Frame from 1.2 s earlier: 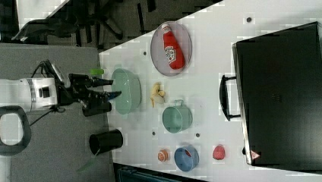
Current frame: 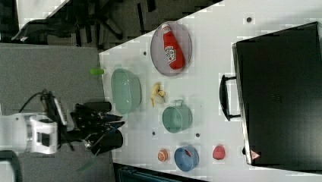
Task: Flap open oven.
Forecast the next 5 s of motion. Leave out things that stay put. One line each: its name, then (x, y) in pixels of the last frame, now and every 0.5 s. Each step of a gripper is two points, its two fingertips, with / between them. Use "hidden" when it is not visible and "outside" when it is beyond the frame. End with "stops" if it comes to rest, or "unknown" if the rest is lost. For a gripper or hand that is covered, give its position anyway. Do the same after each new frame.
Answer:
oven door with black handle: (238, 97) (238, 97) (238, 97) (238, 97) (238, 97) (237, 97) (235, 96) (232, 96) (230, 95) stops
black robot gripper: (125, 122)/(122, 117) (162, 123)/(159, 118) (192, 117)/(189, 115) (215, 108)/(213, 108) (227, 103)/(224, 104) (231, 101)/(227, 102) (230, 100)/(227, 101) (226, 99)/(223, 100) (221, 99)/(219, 99) (211, 96)/(208, 96) (174, 84)/(171, 82)

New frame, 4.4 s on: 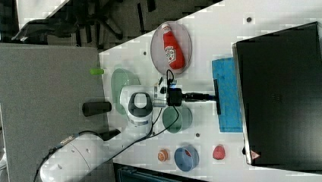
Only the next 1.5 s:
black robot gripper: (218, 98)/(216, 99) (181, 86)/(178, 84) (153, 87)/(150, 84) (139, 109)/(136, 104)

